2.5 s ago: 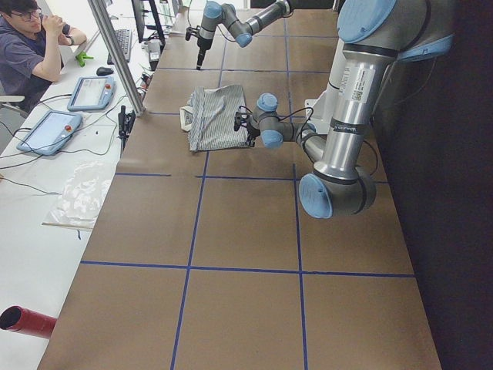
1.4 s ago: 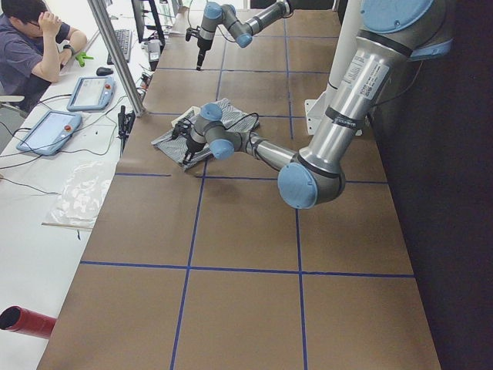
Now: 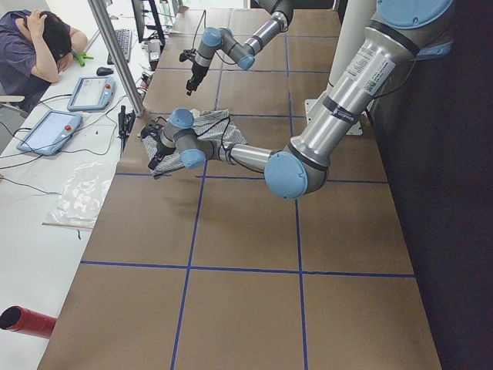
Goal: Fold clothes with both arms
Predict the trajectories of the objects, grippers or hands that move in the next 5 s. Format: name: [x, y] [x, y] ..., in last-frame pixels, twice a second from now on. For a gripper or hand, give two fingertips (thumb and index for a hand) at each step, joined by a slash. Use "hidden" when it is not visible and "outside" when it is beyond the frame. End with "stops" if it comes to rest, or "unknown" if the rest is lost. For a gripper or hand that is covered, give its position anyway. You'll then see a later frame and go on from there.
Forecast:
striped shirt: [192, 141] [192, 141] [193, 141] [193, 141] [193, 140] [193, 140] [193, 140] [199, 133] [210, 121] [216, 115] [216, 115]
hand on the left: [27, 19]/[36, 11] [28, 20]/[38, 12] [29, 21]/[39, 12] [29, 21]/[40, 13] [29, 22]/[40, 14] [29, 22]/[41, 14] [29, 22]/[41, 14] [29, 23]/[41, 14] [29, 23]/[41, 15] [29, 23]/[42, 15] [39, 27]/[51, 22]
robot's right gripper: [189, 96]/[194, 92] [193, 108]/[198, 105] [196, 112]/[201, 108] [195, 114]/[200, 110] [194, 115]/[198, 111] [194, 114]/[197, 111] [194, 112]/[195, 112] [206, 105]/[207, 104] [224, 98]/[225, 98] [230, 95]/[231, 93] [237, 88]/[237, 79]

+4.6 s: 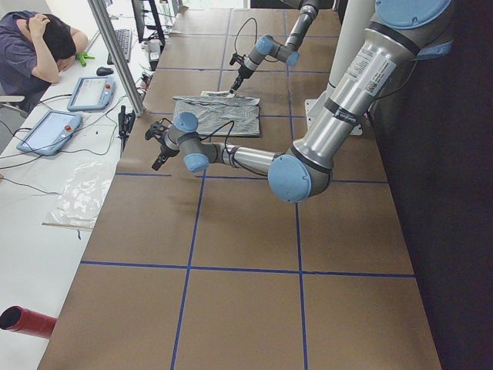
hand on the left: [29, 23]/[42, 15] [42, 28]/[53, 25] [55, 34]/[65, 34] [67, 39]/[76, 42] [71, 43]/[79, 48] [74, 46]/[82, 51] stops
robot's right gripper: [231, 94]/[232, 91] [238, 87]/[237, 78] [243, 90]/[242, 79] [253, 97]/[248, 87] [254, 104]/[249, 96] [257, 107]/[252, 100] [257, 107]/[253, 100] [257, 106]/[255, 102] [256, 100]/[255, 100] [260, 92]/[260, 91] [264, 95]/[261, 88]

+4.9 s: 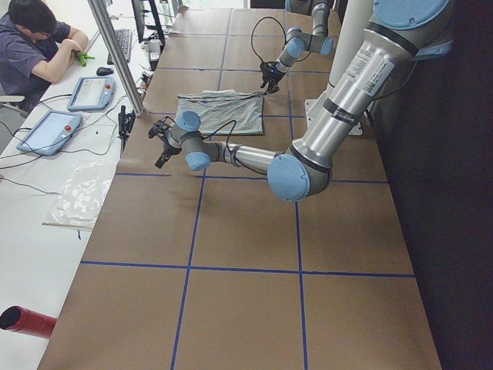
hand on the left: [75, 46]/[82, 51] [75, 46]/[82, 51] [75, 46]/[83, 51] [75, 46]/[83, 51] [75, 46]/[83, 51] [76, 45]/[84, 50] [77, 43]/[85, 46] [79, 41]/[86, 43] [75, 44]/[83, 47] [67, 54]/[74, 58] [59, 64]/[65, 68]
hand on the right: [67, 62]/[65, 69] [67, 62]/[65, 69] [67, 62]/[65, 69] [67, 61]/[65, 68] [68, 61]/[65, 68] [68, 60]/[66, 67] [69, 58]/[67, 65] [70, 56]/[68, 63] [67, 57]/[67, 64] [61, 61]/[63, 67] [55, 65]/[60, 70]
robot's right gripper: [264, 95]/[262, 90] [256, 94]/[251, 81] [250, 96]/[246, 83] [251, 97]/[247, 84] [248, 92]/[244, 78] [245, 87]/[241, 73] [239, 90]/[236, 77] [241, 99]/[237, 86] [242, 98]/[239, 85] [239, 92]/[235, 78] [235, 86]/[232, 73]

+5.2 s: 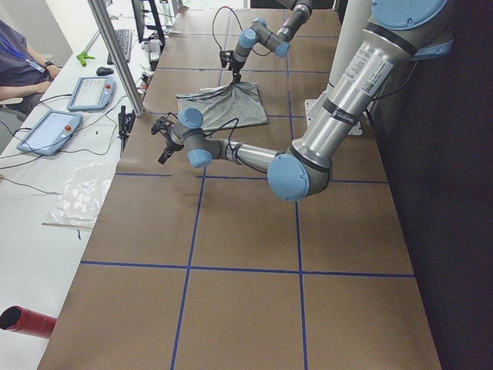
hand on the left: [56, 68]/[62, 72] [54, 76]/[59, 80] [52, 82]/[56, 85] outside outside outside outside outside outside outside outside
robot's left gripper: [162, 163]/[173, 149] [162, 162]/[173, 149] [162, 158]/[173, 145] [163, 156]/[174, 143] [163, 155]/[174, 142] [164, 154]/[175, 141] stops
robot's right gripper: [234, 85]/[230, 72] [230, 81]/[227, 69] [222, 88]/[220, 76] [223, 91]/[221, 79] [225, 90]/[222, 78] [224, 84]/[221, 72] [220, 80]/[217, 67] [209, 87]/[207, 74] [207, 92]/[205, 80] [208, 94]/[206, 81] [206, 89]/[203, 76]

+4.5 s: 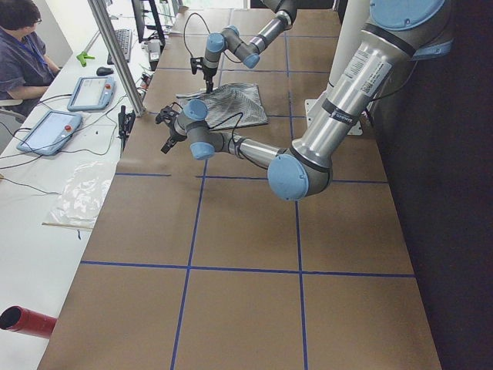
robot's left gripper: [165, 151]/[176, 138] [165, 151]/[176, 138] [168, 144]/[179, 131] [207, 121]/[212, 105] [252, 120]/[252, 104] [267, 126]/[265, 116] stops
robot's right gripper: [208, 94]/[206, 81] [207, 89]/[204, 77] [202, 80]/[199, 67] [207, 73]/[207, 64] [213, 67]/[214, 62] stops

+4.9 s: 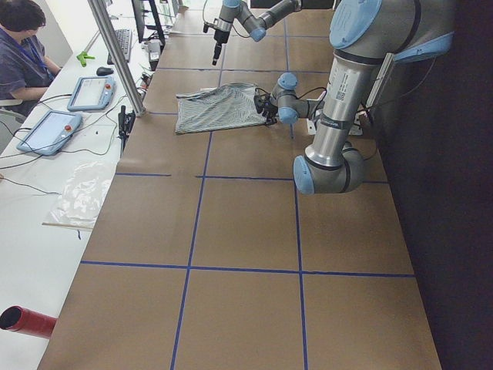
robot's left gripper: [266, 125]/[264, 116] [266, 124]/[264, 117] [264, 120]/[264, 120] [259, 119]/[259, 119] [252, 116]/[252, 116] stops
robot's right gripper: [214, 67]/[215, 62] [214, 67]/[215, 62] [214, 66]/[215, 61] [222, 70]/[228, 68] [239, 85]/[245, 82] [246, 90]/[251, 87] [248, 93]/[253, 89] [248, 95]/[253, 91] [248, 96]/[253, 92] [249, 96]/[251, 95] [249, 95]/[249, 95]

